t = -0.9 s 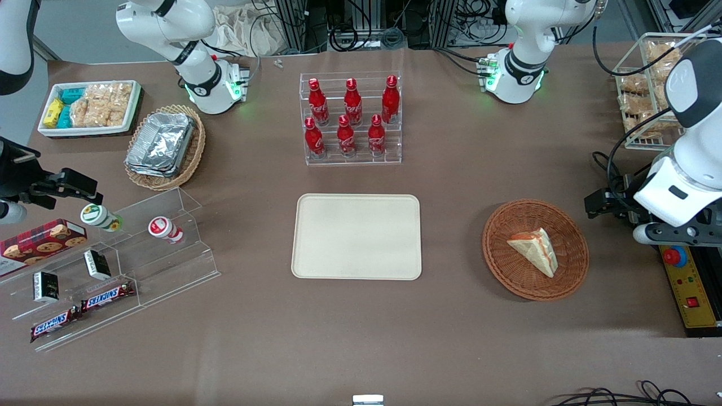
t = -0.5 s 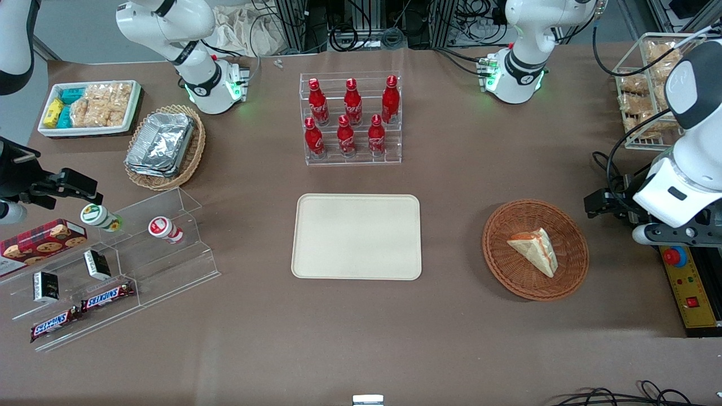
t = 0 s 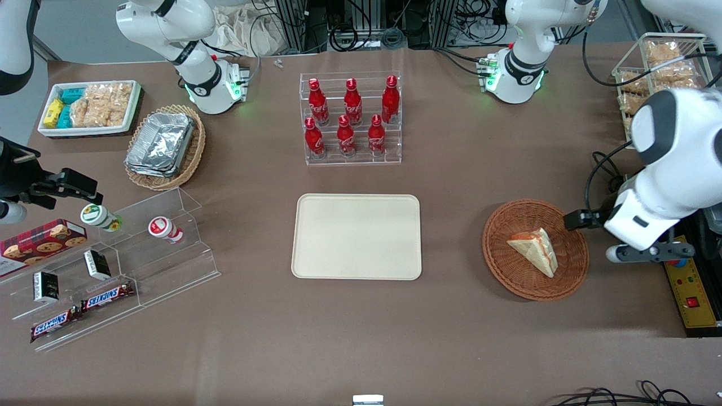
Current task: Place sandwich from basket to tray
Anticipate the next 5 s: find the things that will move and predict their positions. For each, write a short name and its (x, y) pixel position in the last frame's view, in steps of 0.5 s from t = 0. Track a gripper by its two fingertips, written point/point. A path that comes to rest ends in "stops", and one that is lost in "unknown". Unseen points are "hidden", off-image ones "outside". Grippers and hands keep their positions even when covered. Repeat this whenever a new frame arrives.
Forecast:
triangular sandwich: (535, 249) (535, 249) (535, 249) (535, 249) (535, 249) (535, 249) (535, 249) (536, 252) (551, 246) (575, 236) (545, 233)
gripper: (570, 233)/(610, 230) (544, 251)/(574, 238) (536, 252)/(560, 234) (534, 252)/(557, 233) (533, 252)/(555, 233) (529, 253)/(551, 234) (526, 256)/(546, 238) (530, 252)/(538, 245) (541, 248)/(549, 243) (581, 230)/(588, 227) (539, 221)/(548, 221)

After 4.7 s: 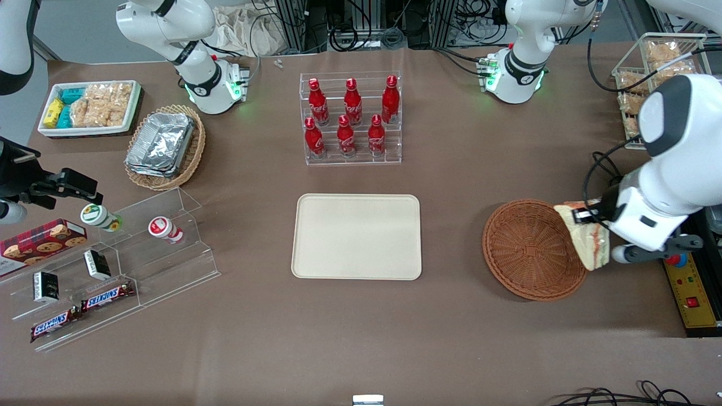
triangular sandwich: (585, 232) (517, 234) (457, 235) hidden hidden hidden hidden hidden (398, 232) stops
gripper: (578, 227)/(587, 225) (509, 219)/(517, 219) (445, 221)/(453, 222) (407, 219)/(413, 221) (399, 220)/(406, 222) (398, 224)/(403, 225) (390, 222)/(411, 226) (400, 233)/(432, 237) (448, 227)/(485, 227) (503, 215)/(541, 208) (545, 200)/(585, 194)

